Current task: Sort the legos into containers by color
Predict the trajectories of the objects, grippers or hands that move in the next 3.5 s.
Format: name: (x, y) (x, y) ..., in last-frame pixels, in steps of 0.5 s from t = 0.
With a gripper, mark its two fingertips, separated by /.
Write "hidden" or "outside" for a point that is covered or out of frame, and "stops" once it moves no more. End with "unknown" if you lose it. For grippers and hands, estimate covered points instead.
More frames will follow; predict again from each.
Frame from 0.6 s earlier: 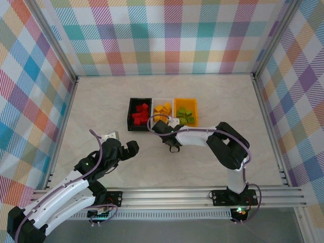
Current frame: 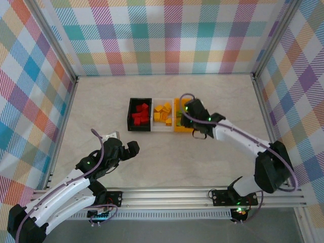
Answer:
robot's left gripper: (119, 150)/(135, 145) (120, 149)/(136, 144) (115, 142)/(132, 136) (98, 121)/(116, 114) (101, 123)/(118, 120) stops
robot's right gripper: (184, 119)/(190, 120) (183, 108)/(191, 109) (183, 106)/(200, 109) (193, 116)/(210, 119) (208, 114)/(225, 119) (219, 120)/(237, 122) (215, 118)/(232, 119) (215, 118)/(232, 119)

